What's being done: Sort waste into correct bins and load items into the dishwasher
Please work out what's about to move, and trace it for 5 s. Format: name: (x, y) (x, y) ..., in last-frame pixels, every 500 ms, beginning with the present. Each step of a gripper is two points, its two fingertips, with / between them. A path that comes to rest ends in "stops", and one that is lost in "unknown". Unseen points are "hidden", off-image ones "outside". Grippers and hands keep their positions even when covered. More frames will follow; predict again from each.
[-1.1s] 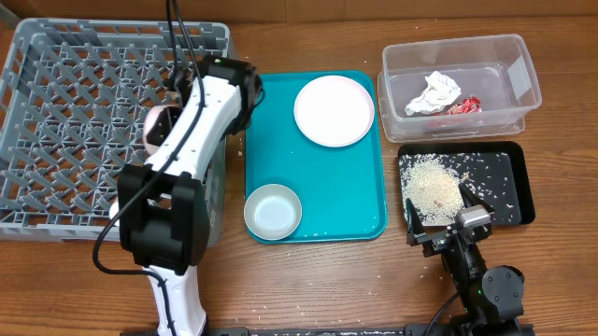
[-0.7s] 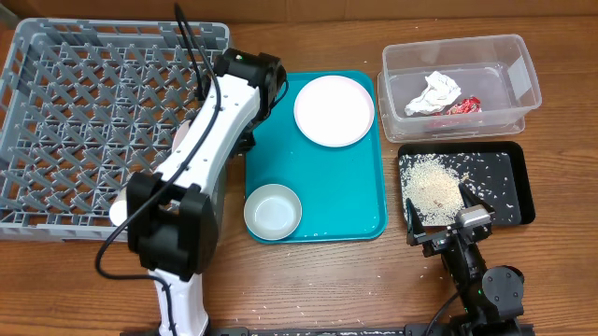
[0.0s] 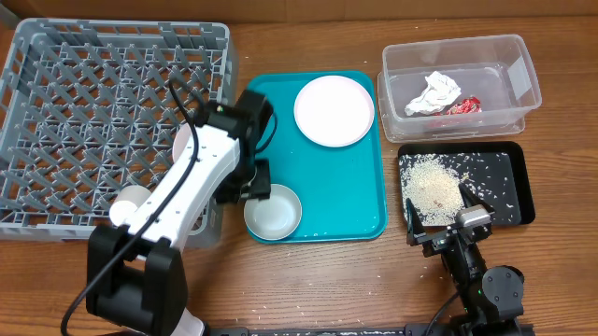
grey bowl: (273, 212) (272, 202) (251, 175) (193, 158) (135, 140) (154, 156) (164, 173) (164, 175) hidden hidden (164, 175)
pale pink plate: (334, 111) (334, 111) (334, 111) (334, 111) (334, 111) (334, 111) (334, 111) (336, 113) (281, 100) (198, 108) (112, 125)
robot's left gripper: (235, 204)/(258, 201) (250, 223)/(250, 223) (196, 146)/(197, 146) (112, 134)/(112, 134) (113, 144)/(115, 144) (141, 142)/(163, 144) (258, 77)/(293, 74) (291, 127)/(309, 125) (264, 116)/(264, 116) (111, 95)/(111, 95) (56, 100)/(56, 100)

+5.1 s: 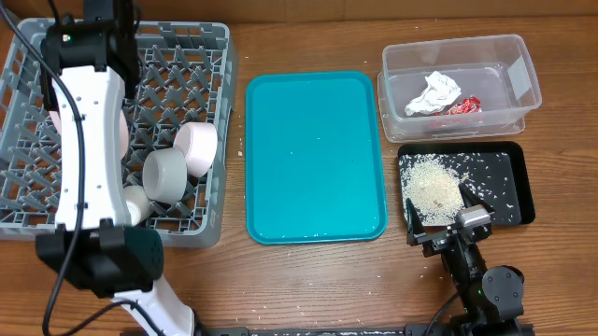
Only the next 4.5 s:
pale pink plate: (89, 130) (99, 137) (107, 140) (107, 143) (107, 144) hidden hidden (107, 144) stops
robot's left gripper: (53, 106)/(53, 106) (61, 114)/(67, 115) (119, 80)/(177, 85) (283, 77)/(331, 92) (251, 117)/(313, 141) (165, 167)/(240, 188) (181, 95)/(245, 116) (185, 185)/(238, 199) (177, 195)/(226, 199) (177, 196)/(226, 199)

